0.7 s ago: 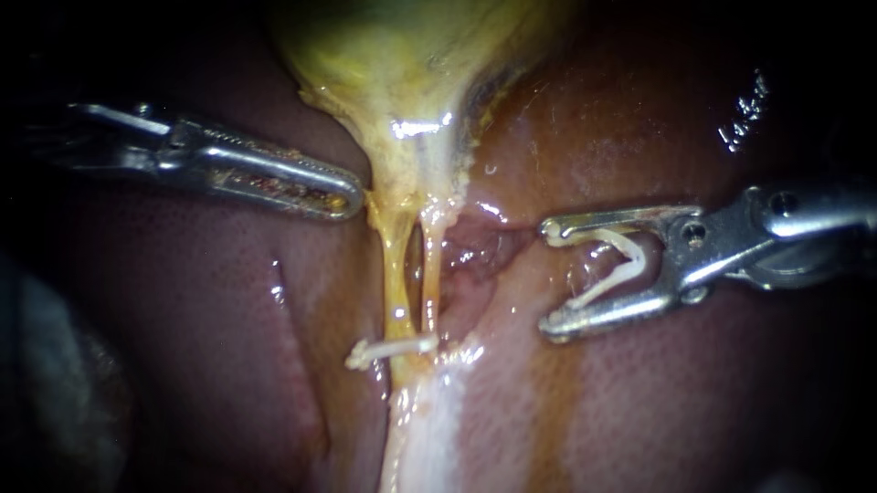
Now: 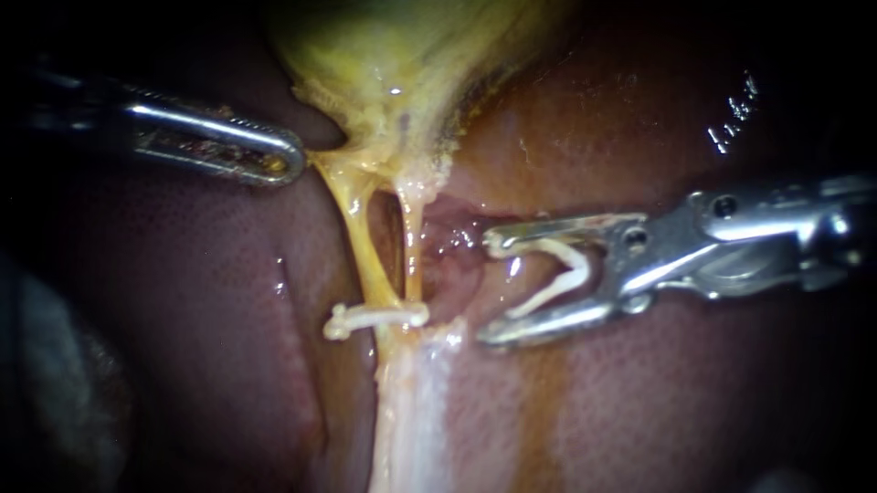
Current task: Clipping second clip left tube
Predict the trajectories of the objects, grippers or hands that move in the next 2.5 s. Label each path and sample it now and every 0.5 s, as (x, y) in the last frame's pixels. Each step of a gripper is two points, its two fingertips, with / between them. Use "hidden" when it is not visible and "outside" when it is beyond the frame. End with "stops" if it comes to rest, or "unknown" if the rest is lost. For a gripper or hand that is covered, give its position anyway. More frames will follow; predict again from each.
white surgical clip: (540, 279) (432, 308) (399, 305) (385, 311) (377, 319) (370, 326)
left gripper: (302, 156)/(304, 163) (310, 162)/(312, 167) (315, 163)/(317, 168) (316, 165)/(317, 171) stops
right gripper: (484, 241)/(478, 337) (380, 278)/(363, 359) (356, 278)/(338, 352) (338, 292)/(324, 350) (321, 309)/(312, 349) (308, 323)/(303, 348)

